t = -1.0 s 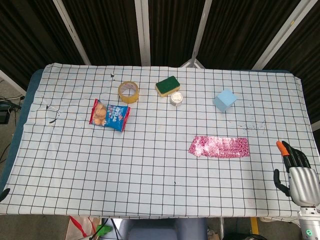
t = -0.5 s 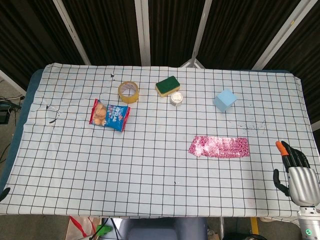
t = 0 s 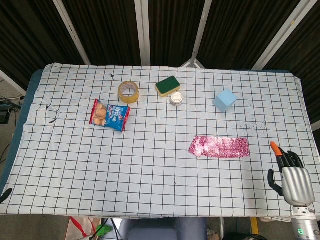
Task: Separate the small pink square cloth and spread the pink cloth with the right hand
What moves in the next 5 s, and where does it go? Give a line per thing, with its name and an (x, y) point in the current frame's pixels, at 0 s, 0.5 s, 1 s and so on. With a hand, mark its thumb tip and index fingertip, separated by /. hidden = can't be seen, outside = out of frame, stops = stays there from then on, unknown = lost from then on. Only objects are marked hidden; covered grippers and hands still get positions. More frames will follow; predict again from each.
pink patterned card: (198, 146) (198, 146) (198, 146) (198, 146) (198, 146) (197, 147) (193, 148) (184, 149) (175, 152) stops
right robot hand: (270, 170)/(272, 143) (239, 166)/(233, 145) (220, 160)/(211, 145) (210, 157)/(202, 146) (205, 157)/(197, 146) (203, 157)/(197, 147) (198, 157)/(193, 149) (189, 159)/(183, 151) (181, 161)/(174, 153) (197, 154)/(188, 135) (205, 157)/(198, 140)

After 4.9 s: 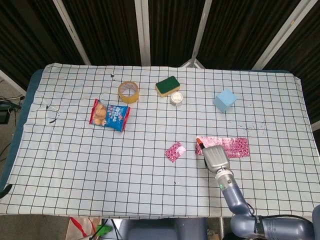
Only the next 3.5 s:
pink patterned card: (202, 146) (202, 146) (202, 147) (203, 150) (203, 155) (204, 160) (206, 169) (207, 172)
right robot hand: (205, 157)/(198, 139) (207, 158)/(199, 142) (208, 160)/(200, 144) (209, 164)/(201, 148) (210, 169)/(201, 153) (211, 175)/(202, 159) (213, 183)/(204, 167) (214, 183)/(204, 164)

